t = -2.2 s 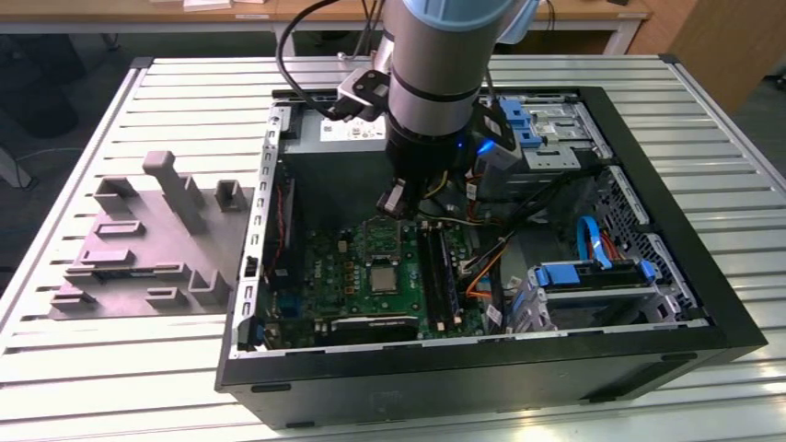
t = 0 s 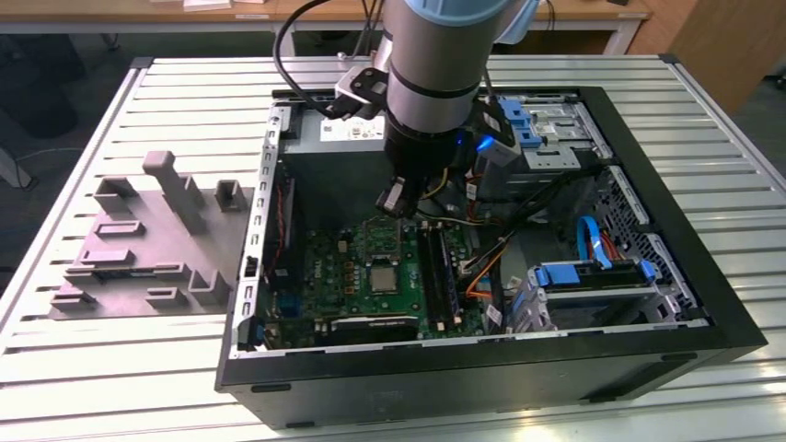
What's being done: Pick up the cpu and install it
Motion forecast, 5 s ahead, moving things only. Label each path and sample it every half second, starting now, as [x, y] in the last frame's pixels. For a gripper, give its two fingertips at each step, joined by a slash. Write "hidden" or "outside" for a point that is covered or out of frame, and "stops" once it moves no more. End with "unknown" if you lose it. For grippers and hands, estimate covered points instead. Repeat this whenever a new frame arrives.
gripper: [411, 217]/[411, 217] [411, 217]/[411, 217] [410, 218]/[410, 219] [410, 222]/[410, 222] [409, 224]/[409, 224] [409, 226]/[409, 226] [409, 228]/[409, 228] [409, 230]/[409, 231] stops

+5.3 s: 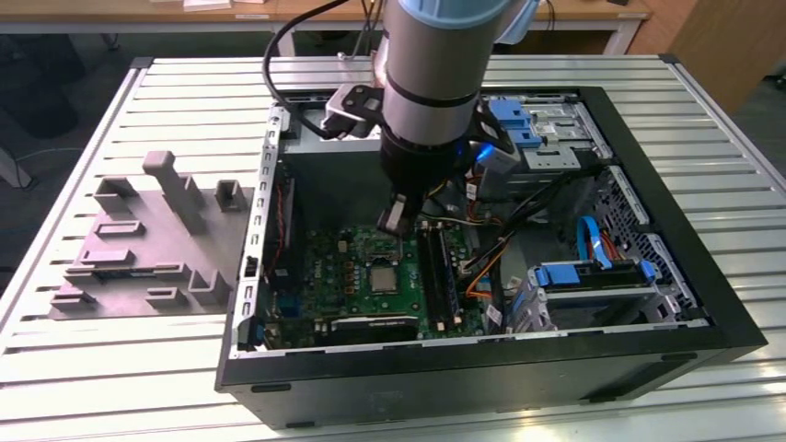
metal CPU socket cover: [382, 248] [382, 262] [383, 281] stops

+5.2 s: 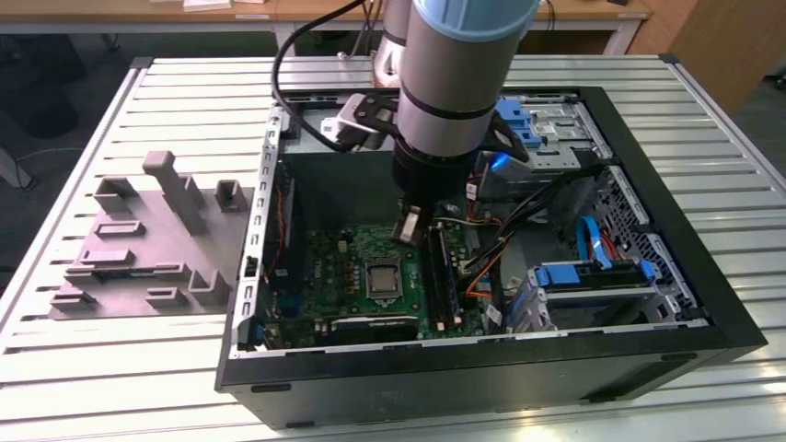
gripper: [419, 245]/[419, 246] [420, 243]/[420, 243] [421, 240]/[421, 241] [424, 236]/[423, 236] [425, 230]/[425, 231] [424, 229]/[424, 229] [423, 227]/[423, 227] [420, 228]/[420, 228] [417, 229]/[417, 229] [417, 232]/[417, 232] [418, 237]/[417, 237]

